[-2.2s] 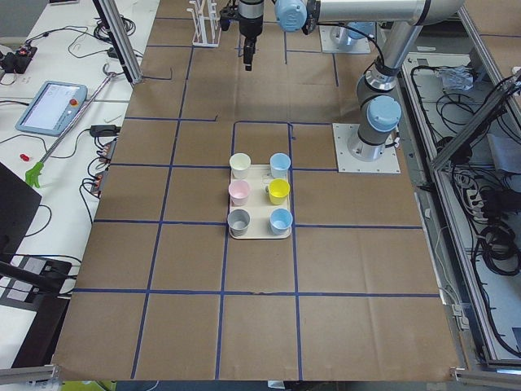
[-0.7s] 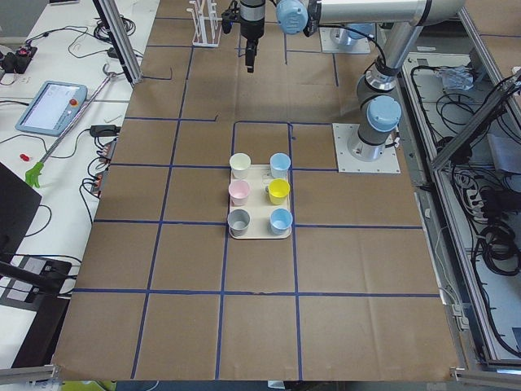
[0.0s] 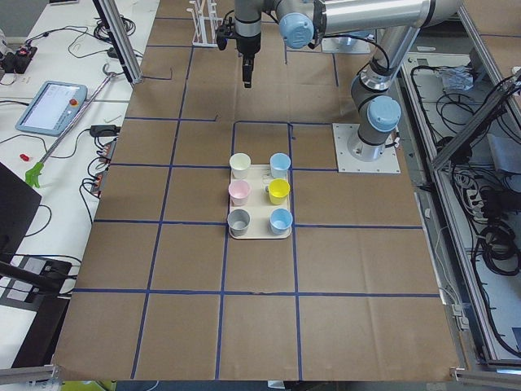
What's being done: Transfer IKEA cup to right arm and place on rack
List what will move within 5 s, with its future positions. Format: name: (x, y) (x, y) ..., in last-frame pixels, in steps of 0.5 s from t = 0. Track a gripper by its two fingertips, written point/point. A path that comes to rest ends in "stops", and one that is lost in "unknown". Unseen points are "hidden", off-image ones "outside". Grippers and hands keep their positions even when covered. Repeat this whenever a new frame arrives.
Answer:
cream white cup: (240, 165) (240, 165) (240, 165) (240, 165) (240, 165) (240, 166) (240, 166) (241, 165) (242, 162) (238, 147) (228, 126)
robot's left gripper: (248, 89)/(251, 72) (251, 113)/(254, 94) (250, 132)/(252, 112) (245, 151)/(247, 132) (241, 161)/(243, 143) (242, 163)/(244, 145) (242, 161)/(243, 152) (243, 157)/(243, 156) (244, 153)/(244, 152) (240, 134)/(240, 134) (234, 124)/(234, 123)
robot's right gripper: outside outside outside outside outside outside outside outside outside (234, 0)/outside outside/(240, 7)

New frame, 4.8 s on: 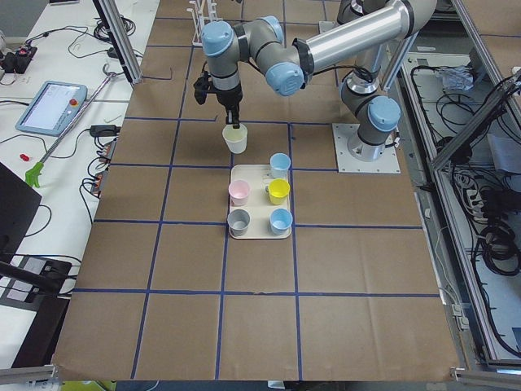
cream white cup: (235, 138) (219, 111) (203, 84) (202, 64) (207, 47) (212, 35) (215, 33) (218, 31) stops
robot's left gripper: (237, 128)/(237, 127) (225, 112)/(225, 111) (208, 83)/(208, 82) (203, 45)/(203, 45) (214, 37)/(215, 36) (225, 31)/(226, 31) (227, 32)/(227, 31) (231, 29)/(232, 29) stops
robot's right gripper: (232, 1)/(239, 3) outside/(242, 9) outside/(246, 8) outside/(249, 13) outside/(248, 15) outside/(243, 16) (233, 0)/(243, 18) (239, 8)/(249, 25) (238, 13)/(248, 29) (230, 14)/(242, 31) (226, 16)/(238, 33)

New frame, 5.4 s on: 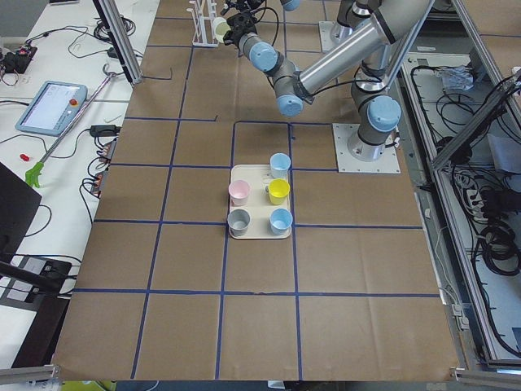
cream white cup: (221, 30) (222, 30) (222, 30) (222, 30) (222, 30) (222, 30) (220, 27) (216, 23) (213, 19) hidden hidden
robot's left gripper: (233, 28)/(233, 28) (233, 28)/(234, 27) (233, 28)/(233, 27) (233, 27)/(233, 27) (233, 26)/(234, 26) (231, 26)/(234, 25) (223, 30)/(242, 22) (215, 40)/(235, 29) (199, 67)/(215, 53) (186, 79)/(197, 62) (201, 70)/(207, 53)
robot's right gripper: (223, 17)/(236, 34) (219, 19)/(232, 36) (215, 22)/(228, 39) (214, 22)/(226, 38) (214, 25)/(224, 37) (214, 25)/(224, 37) (214, 25)/(224, 37) (213, 24)/(223, 36) (204, 14)/(212, 25) outside/(203, 7) outside

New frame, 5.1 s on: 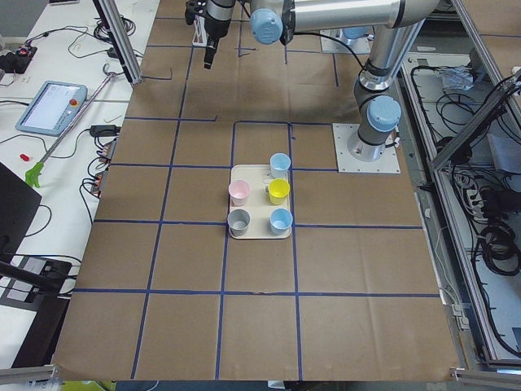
cream white cup: hidden hidden hidden hidden (191, 3) (191, 9) (191, 15) stops
robot's left gripper: (207, 69)/(212, 52) (243, 66)/(243, 49) (253, 72)/(254, 55) (253, 90)/(253, 72) (267, 119)/(267, 99) (274, 138)/(273, 118) (277, 153)/(276, 135) (282, 161)/(281, 142) (285, 164)/(284, 146) (286, 164)/(285, 148) (286, 160)/(286, 155)
robot's right gripper: outside outside outside outside (185, 3)/outside (187, 4)/outside (186, 2)/outside outside outside outside outside

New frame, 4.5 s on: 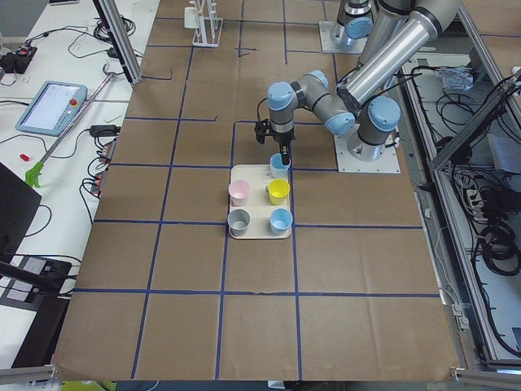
light blue cup: (280, 165) (280, 164) (276, 164) (265, 157) (247, 140) (224, 115) (200, 78) (196, 47) (202, 37) (210, 34) (216, 33)
robot's left gripper: (286, 164)/(285, 148) (286, 160)/(286, 155) (283, 158)/(283, 157) (269, 150)/(269, 149) (252, 129)/(252, 128) (231, 110)/(231, 110) (207, 70)/(208, 69) (206, 39)/(206, 39) (215, 27)/(215, 27) (222, 31)/(223, 31) (230, 35)/(230, 35)
robot's right gripper: outside outside outside outside/(217, 1) outside/(216, 0) outside/(217, 2) outside/(217, 4) outside/(218, 5) outside/(219, 9) outside/(224, 17) (218, 1)/(228, 21)

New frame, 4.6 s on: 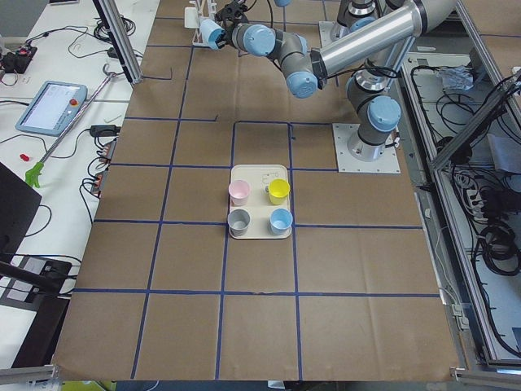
light blue cup: (212, 33) (217, 33) (222, 32) (224, 33) stops
robot's left gripper: (225, 34)/(225, 33) (230, 35)/(231, 34) (234, 35)/(235, 35) stops
robot's right gripper: outside/(225, 18) (218, 2)/(228, 22) (219, 2)/(229, 23) (220, 4)/(230, 24) (223, 6)/(234, 24) (224, 6)/(234, 25) (223, 10)/(234, 29) (220, 16)/(231, 34) (218, 19)/(229, 36) (216, 24)/(227, 41) (216, 26)/(227, 42)

